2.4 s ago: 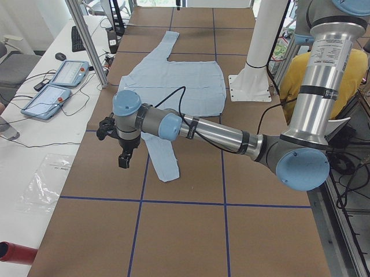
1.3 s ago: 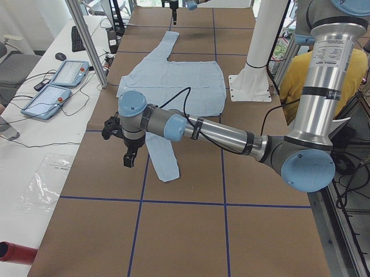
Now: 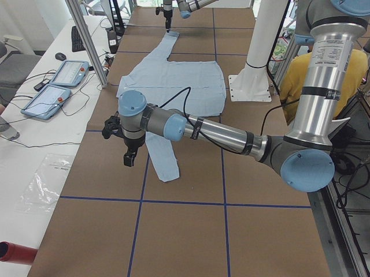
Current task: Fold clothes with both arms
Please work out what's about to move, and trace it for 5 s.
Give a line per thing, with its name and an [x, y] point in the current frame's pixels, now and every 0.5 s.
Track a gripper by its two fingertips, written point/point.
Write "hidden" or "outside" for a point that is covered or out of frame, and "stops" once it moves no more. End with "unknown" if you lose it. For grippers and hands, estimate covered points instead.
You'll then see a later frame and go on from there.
robot's left gripper: [131, 164]/[140, 146] [132, 164]/[140, 146] [132, 164]/[140, 147] [132, 164]/[140, 146] [132, 164]/[140, 146] [131, 162]/[140, 145] [131, 162]/[140, 144] [132, 161]/[140, 144] [132, 162]/[140, 144] [131, 160]/[140, 143] [144, 165]/[151, 148]
robot's right gripper: [168, 33]/[170, 29] [168, 34]/[169, 30] [168, 34]/[169, 31] [169, 34]/[169, 33] [168, 33]/[168, 33] [163, 40]/[163, 40] [156, 62]/[156, 62] [144, 75]/[144, 75] [143, 82]/[143, 82] [146, 88]/[149, 87] [145, 89]/[154, 86]

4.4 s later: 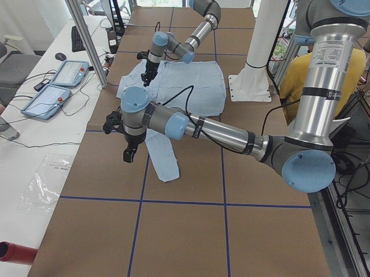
robot's left gripper: [131, 160]/[140, 143] [141, 165]/[149, 147] [154, 164]/[159, 147] [161, 167]/[165, 150] [165, 175]/[169, 158] [166, 185]/[170, 169] [164, 183]/[168, 169] [164, 185]/[167, 171] [164, 185]/[167, 173] [165, 180]/[165, 179] [161, 164]/[161, 164]
robot's right gripper: [146, 87]/[147, 86] [145, 89]/[154, 87] [147, 86]/[155, 84] [147, 79]/[156, 77] [149, 76]/[158, 74] [151, 77]/[159, 75] stops

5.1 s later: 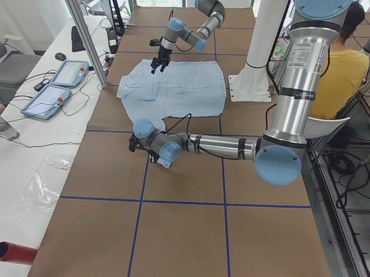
robot's left gripper: [159, 155]/[159, 155] [154, 111]/[154, 111] [167, 74]/[167, 74] [164, 62]/[164, 62] [159, 59]/[159, 59] [161, 58]/[161, 55] [166, 56]/[163, 46] [171, 60]/[169, 49] [173, 68]/[171, 57] [173, 70]/[171, 60] [172, 71]/[171, 60]
robot's right gripper: [153, 73]/[161, 72] [160, 54]/[166, 52] [171, 44]/[177, 41] [180, 37]/[185, 35] [180, 38]/[185, 36] [180, 38]/[185, 36] [183, 43]/[187, 40] [195, 55]/[200, 52] [210, 61]/[216, 58] [213, 64]/[218, 60] [213, 64]/[217, 61]

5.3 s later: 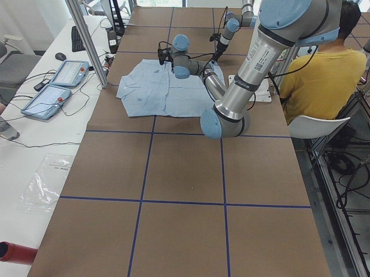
robot's left gripper: [172, 71]/[171, 61] [173, 71]/[171, 61] [174, 74]/[172, 64] [194, 89]/[191, 80] [209, 105]/[206, 97] [214, 112]/[211, 106] [217, 114]/[214, 108] [220, 116]/[217, 110] [220, 114]/[219, 112] [221, 109]/[221, 109] [220, 94]/[220, 94]
robot's right gripper: [213, 64]/[216, 61] [213, 63]/[214, 62] [213, 62]/[213, 62] [211, 60]/[211, 60] [211, 61]/[211, 61] [211, 61]/[211, 61] [211, 62]/[211, 62] [211, 62]/[211, 62] [211, 62]/[211, 62] [211, 62]/[212, 62] [209, 55]/[209, 55]

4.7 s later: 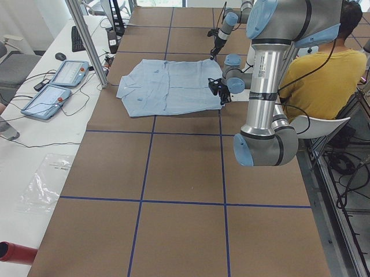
light blue long-sleeved shirt: [169, 87] [166, 86] [163, 85] [160, 85] [157, 86] [153, 86] [152, 87] stops
robot's left gripper: [222, 105]/[222, 105] [216, 85]/[216, 85] [199, 74]/[199, 74] [179, 80]/[179, 80] [158, 88]/[158, 88] [143, 95]/[143, 95] [136, 104]/[136, 104] [134, 109]/[134, 109] [132, 110]/[132, 110] [130, 112]/[130, 112] [129, 112]/[129, 112]
robot's right gripper: [211, 60]/[211, 60] [206, 50]/[206, 50] [196, 41]/[196, 41] [186, 42]/[186, 42] [169, 46]/[169, 45] [154, 50]/[154, 50] [147, 55]/[147, 55] [146, 57]/[146, 57] stops

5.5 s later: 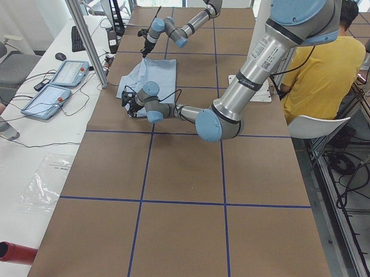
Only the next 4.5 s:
light blue long-sleeved shirt: [149, 88] [149, 88] [149, 88] [149, 88] [149, 88] [149, 88] [150, 87] [160, 84] [181, 80] [203, 75]
robot's left gripper: [129, 113]/[129, 113] [129, 114]/[129, 112] [124, 116]/[125, 108] [123, 116]/[123, 108] [123, 116]/[124, 108] [123, 116]/[124, 108] [123, 116]/[123, 108] [123, 112]/[124, 104] [140, 96]/[140, 87] [160, 86]/[158, 77]
robot's right gripper: [144, 58]/[144, 58] [143, 58]/[145, 57] [145, 58]/[152, 55] [164, 59]/[171, 57] [169, 60]/[176, 58] [171, 62]/[177, 60] [175, 63]/[176, 62] [188, 57]/[188, 57] [223, 57]/[223, 56] [238, 53]/[240, 52]

